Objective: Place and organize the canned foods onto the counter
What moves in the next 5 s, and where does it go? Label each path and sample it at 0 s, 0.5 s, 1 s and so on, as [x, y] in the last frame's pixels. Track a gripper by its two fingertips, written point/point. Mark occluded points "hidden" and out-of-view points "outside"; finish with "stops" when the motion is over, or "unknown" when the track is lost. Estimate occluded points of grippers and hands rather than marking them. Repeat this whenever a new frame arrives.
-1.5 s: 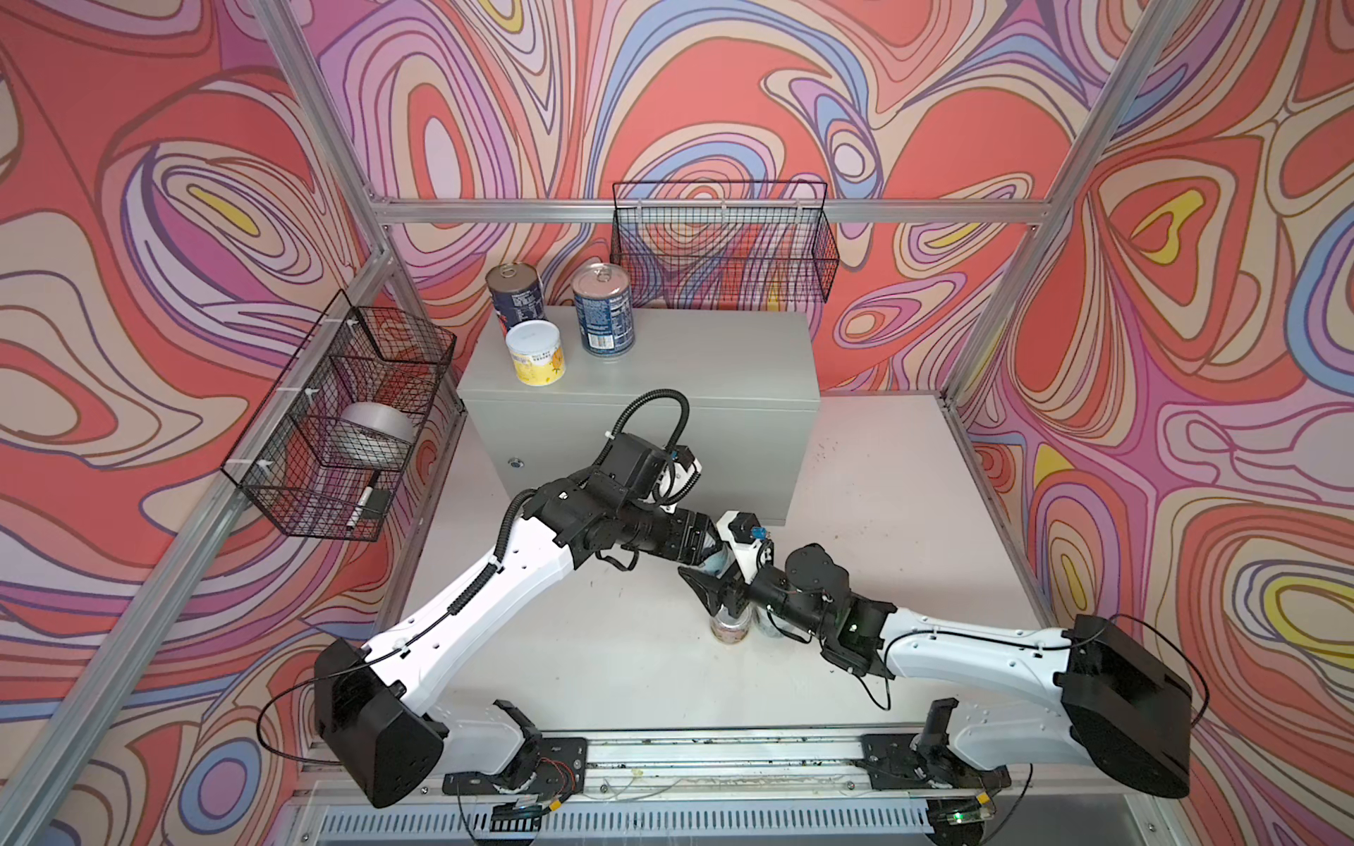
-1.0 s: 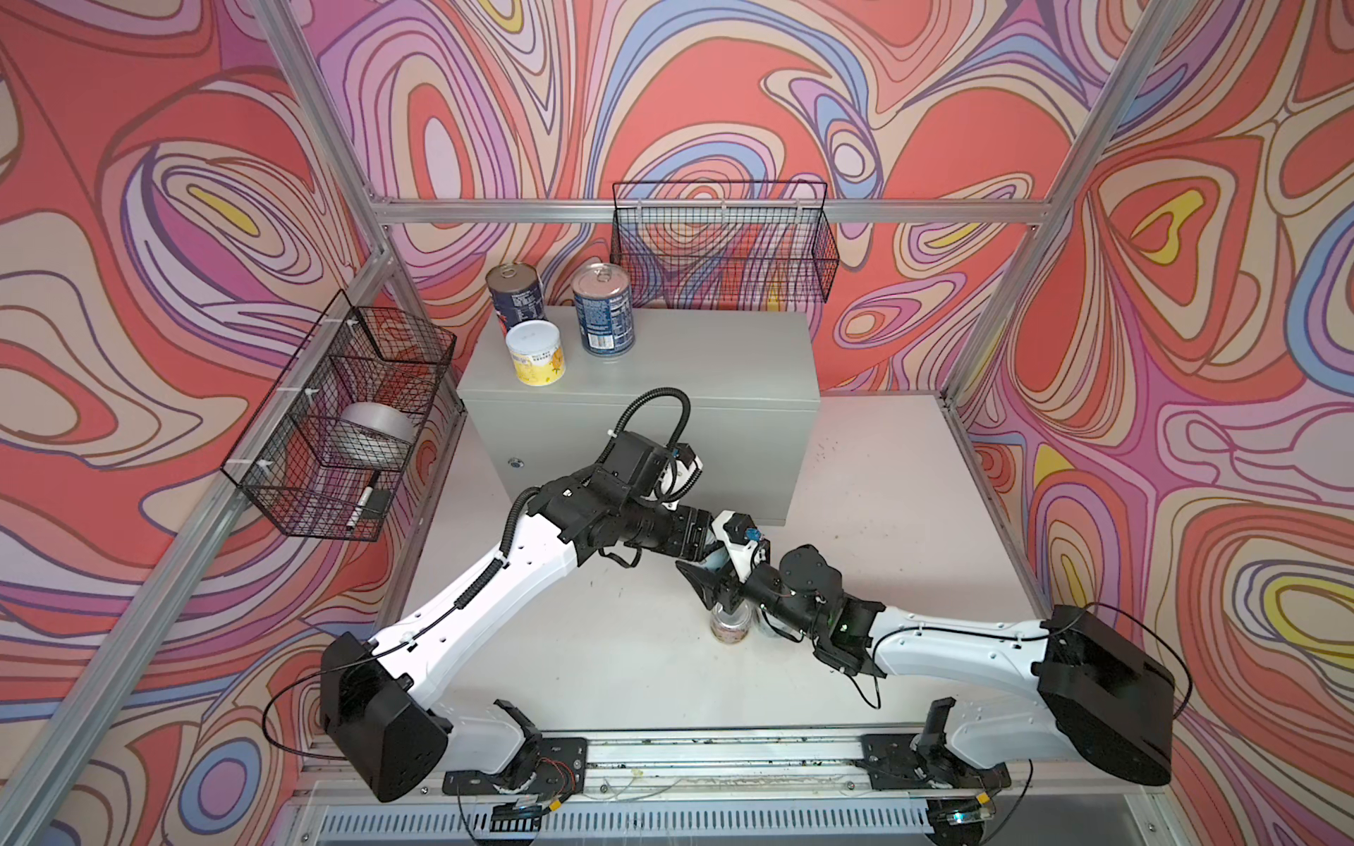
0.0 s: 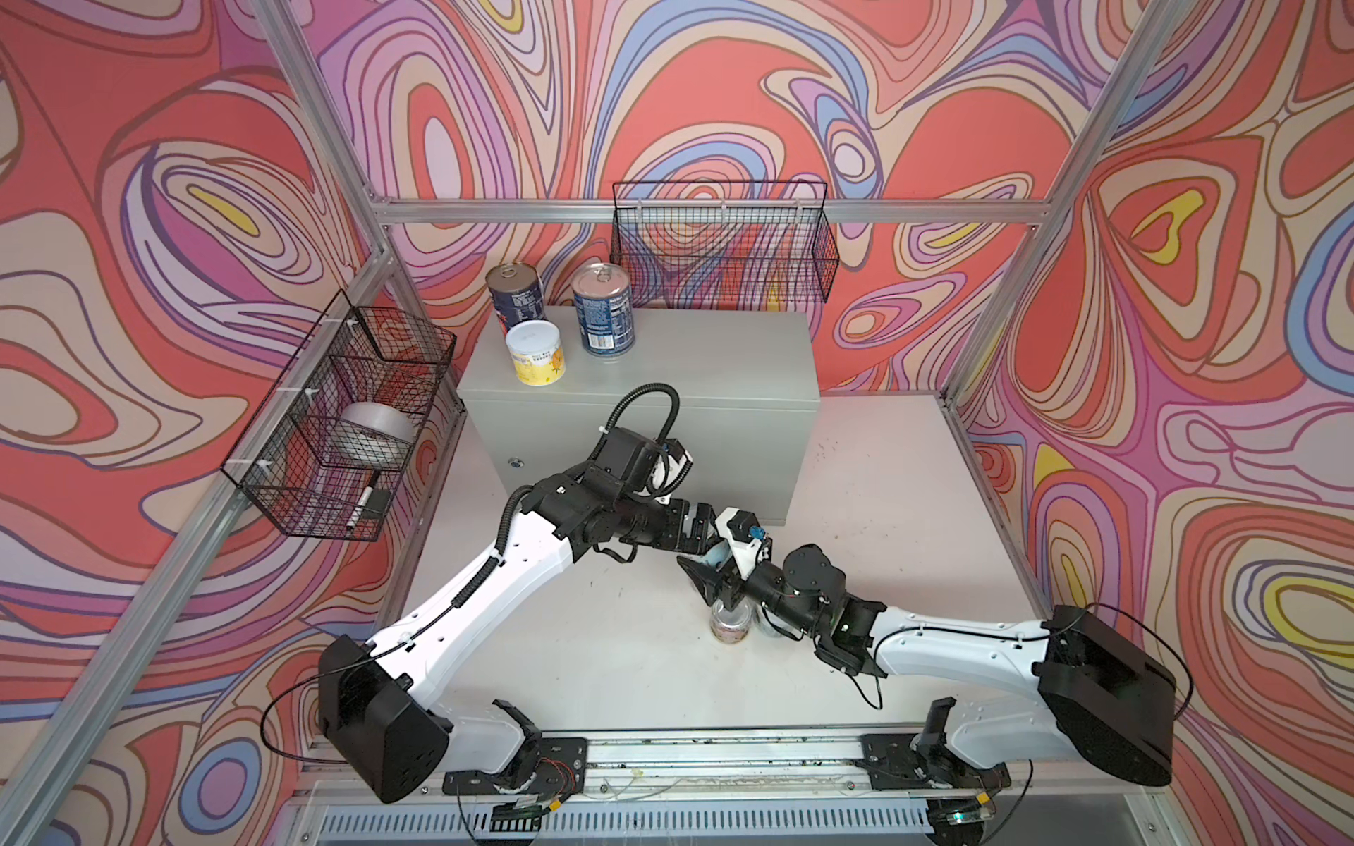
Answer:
white can with light blue label: [717, 556] [718, 549] [719, 542] [719, 535] [724, 529] [715, 537] [715, 536] [715, 533] [712, 528] [700, 531] [692, 527]
robot's left gripper: [673, 529]/[723, 535] [648, 511]/[697, 510] [627, 507]/[678, 505] [632, 523]/[679, 517] [632, 541]/[673, 534] [644, 535]/[681, 527] [648, 534]/[682, 527] [642, 534]/[678, 526] [644, 549]/[676, 540] [644, 544]/[675, 535] [633, 538]/[666, 529]
robot's right gripper: [679, 558]/[710, 525] [680, 560]/[710, 528] [683, 560]/[713, 529] [699, 556]/[730, 525] [705, 553]/[736, 521] [697, 561]/[725, 527] [695, 559]/[724, 526] [696, 555]/[726, 522] [694, 550]/[724, 516] [682, 555]/[710, 521] [673, 548]/[701, 515]

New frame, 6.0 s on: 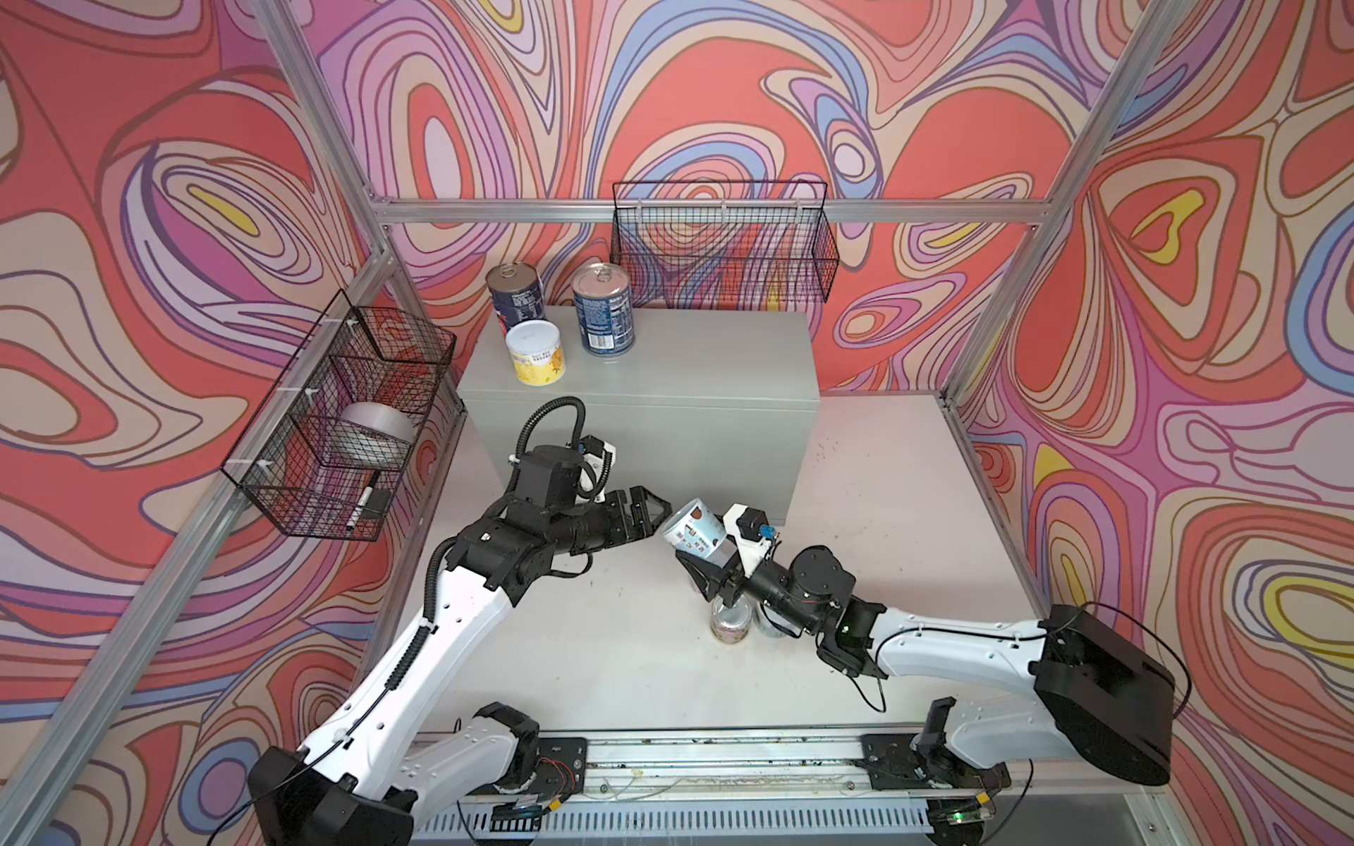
white can with light blue label: [696, 531] [698, 527] [699, 523] [699, 519] [697, 515] [691, 502] [702, 447] [699, 399] [680, 364] [630, 352] [588, 348]
robot's left gripper: [633, 521]/[670, 509] [643, 533]/[681, 515] [662, 519]/[698, 505] [675, 513]/[703, 504] [674, 509]/[704, 502] [670, 499]/[704, 496] [674, 439]/[715, 442] [675, 380]/[722, 392] [650, 345]/[700, 360] [581, 334]/[633, 342] [557, 338]/[609, 342]
robot's right gripper: [677, 552]/[707, 519] [676, 548]/[706, 517] [673, 545]/[704, 514] [672, 536]/[704, 508] [671, 534]/[703, 505] [671, 531]/[710, 496] [716, 547]/[756, 516] [741, 557]/[782, 530] [746, 563]/[786, 536] stops

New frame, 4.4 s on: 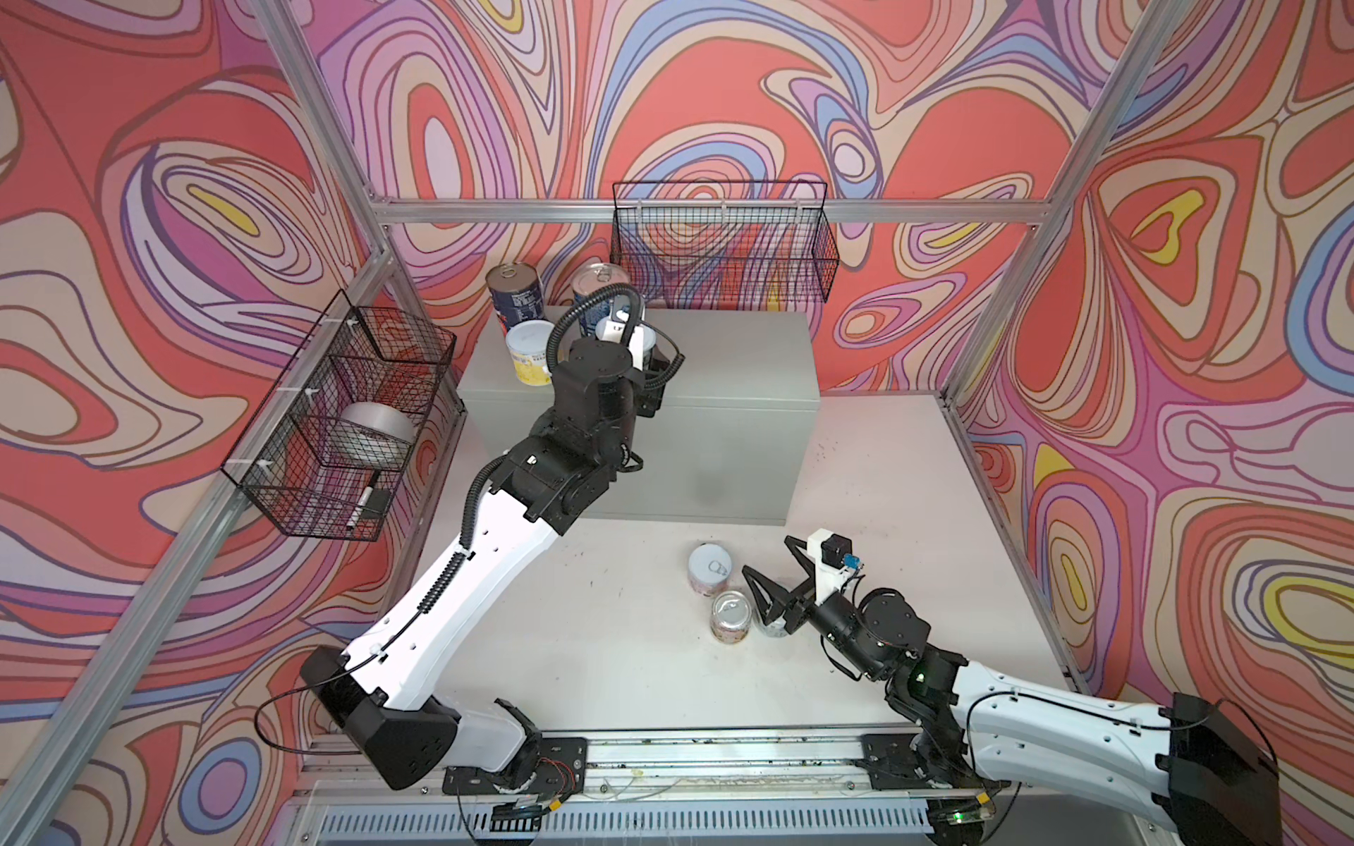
white can with light blue label: [643, 353] [595, 347] [576, 350] stops
robot's left gripper: [600, 335]/[652, 347] [564, 338]/[615, 343] [555, 346]/[604, 351] [545, 346]/[593, 349] [551, 342]/[598, 343] [540, 354]/[605, 355] [525, 366]/[592, 366] [513, 395]/[583, 398] [568, 455]/[628, 479] [651, 527]/[698, 559] [714, 593]/[755, 629]
robot's right gripper: [744, 568]/[785, 540] [741, 571]/[781, 541] [743, 573]/[783, 543] [735, 570]/[775, 540] [732, 573]/[771, 543] [728, 571]/[768, 542] [739, 560]/[783, 535] [742, 560]/[790, 539] [738, 574]/[781, 550] [759, 579]/[801, 559] [792, 589]/[834, 575]

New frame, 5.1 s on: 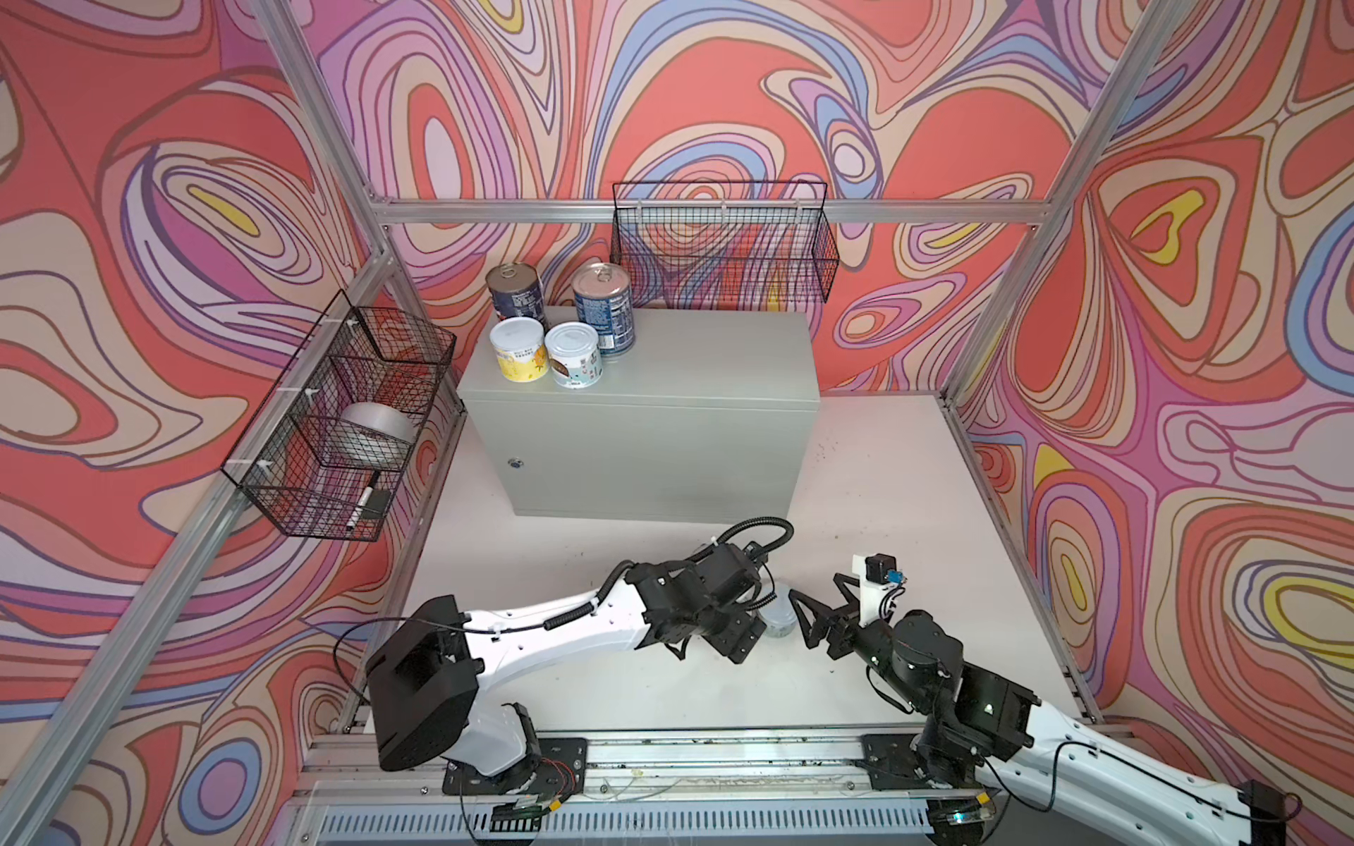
orange labeled can: hidden hidden hidden hidden hidden hidden hidden [717, 565] [727, 565] [744, 570] [752, 573]
robot's left gripper: [718, 602]/[757, 636] [723, 592]/[763, 622] [716, 589]/[755, 618] [718, 588]/[760, 615] [712, 597]/[752, 620] [707, 598]/[741, 616] [697, 576]/[732, 591] [697, 552]/[733, 565] [705, 556]/[741, 564] [722, 560]/[757, 567] [727, 564]/[762, 571]
robot's right gripper: [791, 592]/[834, 578] [787, 593]/[831, 578] [779, 592]/[824, 576] [776, 590]/[820, 573] [783, 589]/[827, 573] [781, 590]/[825, 574] [775, 596]/[819, 578] [744, 608]/[783, 580] [727, 599]/[765, 565] [724, 590]/[763, 557] [726, 584]/[766, 552]

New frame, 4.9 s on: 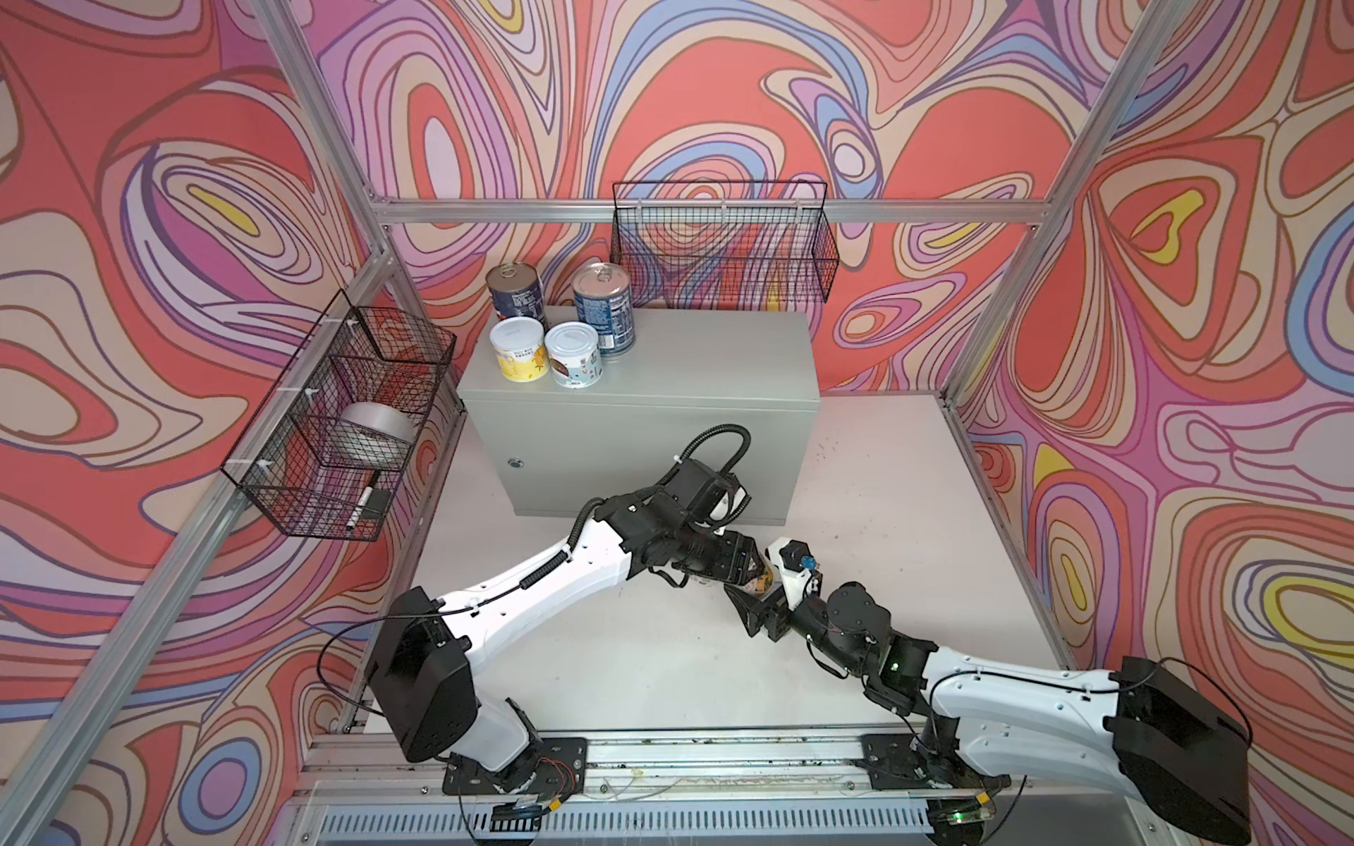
orange labeled can: [751, 573] [755, 571] [757, 571] [756, 566] [756, 554] [757, 508] [710, 425] [684, 344] [688, 328] [685, 319] [682, 334]
robot's left gripper: [727, 563]/[761, 570] [728, 563]/[763, 569] [724, 561]/[767, 569] [708, 558]/[757, 561] [666, 531]/[717, 533] [606, 559]/[660, 559] [588, 580]/[641, 576] [588, 588]/[640, 585] [585, 586]/[638, 584] stops
robot's right gripper: [725, 586]/[765, 553] [727, 579]/[760, 551] [730, 577]/[759, 553] [733, 576]/[763, 552] [737, 571]/[766, 549] [739, 518]/[771, 498] [672, 431]/[710, 407] [663, 350]/[703, 332] [663, 330]/[701, 319] [667, 318]/[705, 311] [656, 317]/[704, 308]

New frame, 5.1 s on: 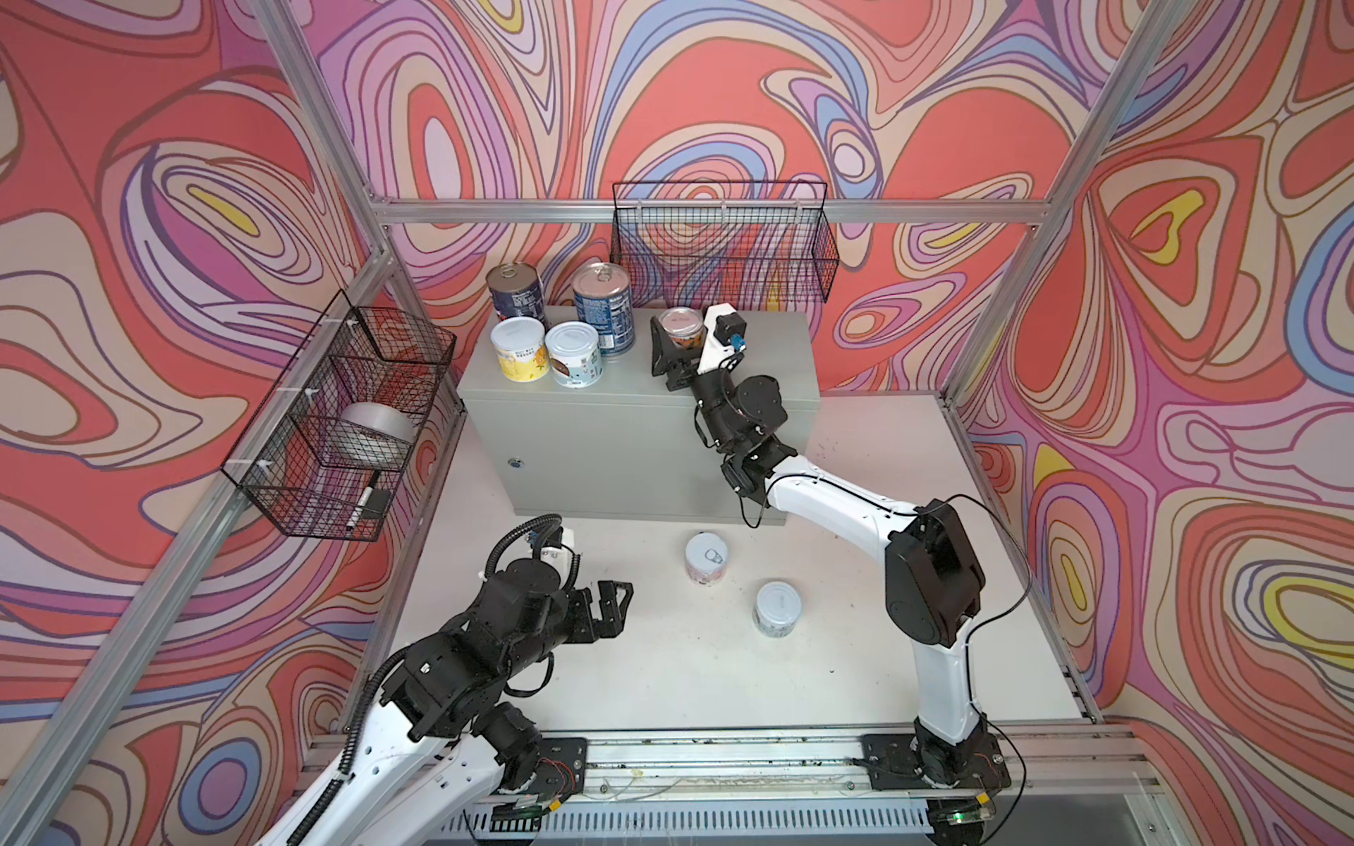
robot's left gripper: [577, 591]/[631, 588] [585, 584]/[640, 583] [621, 554]/[675, 558] [665, 543]/[714, 555] [674, 546]/[722, 562] [686, 544]/[736, 560] [692, 548]/[739, 565] [692, 549]/[739, 566] [692, 547]/[739, 566] [694, 538]/[736, 559] [697, 546]/[727, 562]
robot's right gripper: [655, 318]/[704, 308] [670, 332]/[726, 316] [739, 378]/[795, 361] [792, 514]/[838, 490] [805, 555]/[848, 536] [802, 559]/[846, 542] [797, 562]/[842, 545] [798, 565]/[842, 549] stops

